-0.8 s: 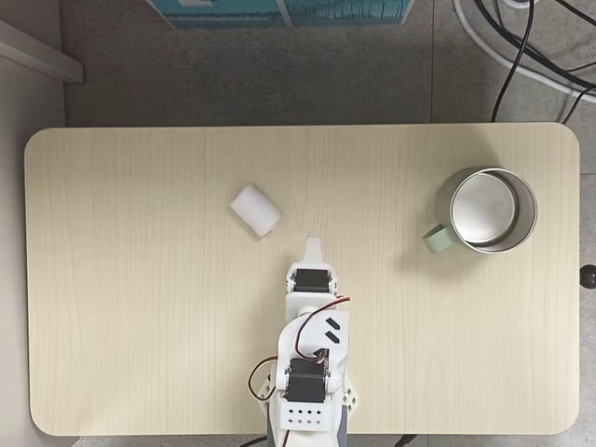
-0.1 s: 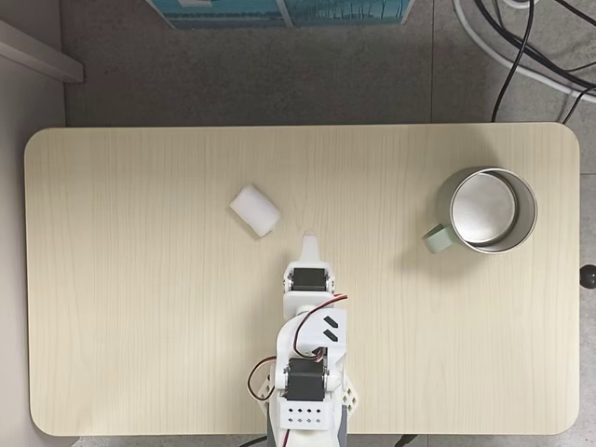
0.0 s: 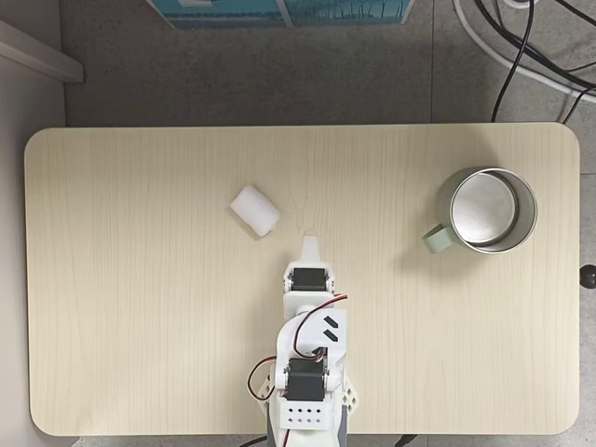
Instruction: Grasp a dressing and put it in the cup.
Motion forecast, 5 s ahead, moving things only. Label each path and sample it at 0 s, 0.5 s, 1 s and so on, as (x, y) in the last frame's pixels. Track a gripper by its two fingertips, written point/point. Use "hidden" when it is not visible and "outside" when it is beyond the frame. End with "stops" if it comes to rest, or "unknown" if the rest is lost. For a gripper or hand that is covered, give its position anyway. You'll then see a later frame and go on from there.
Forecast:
white gauze dressing roll: (255, 210) (255, 210) (255, 210) (255, 210) hidden hidden hidden hidden hidden (309, 226) (428, 208)
white robot gripper: (310, 236)/(310, 231) (283, 227)/(297, 230) (257, 219)/(284, 226) (236, 216)/(271, 212) (231, 214)/(267, 205) (236, 215)/(270, 203) (242, 217)/(271, 203) (247, 213)/(269, 202) (252, 214)/(277, 210) (293, 220)/(317, 226) (420, 198)/(427, 210)

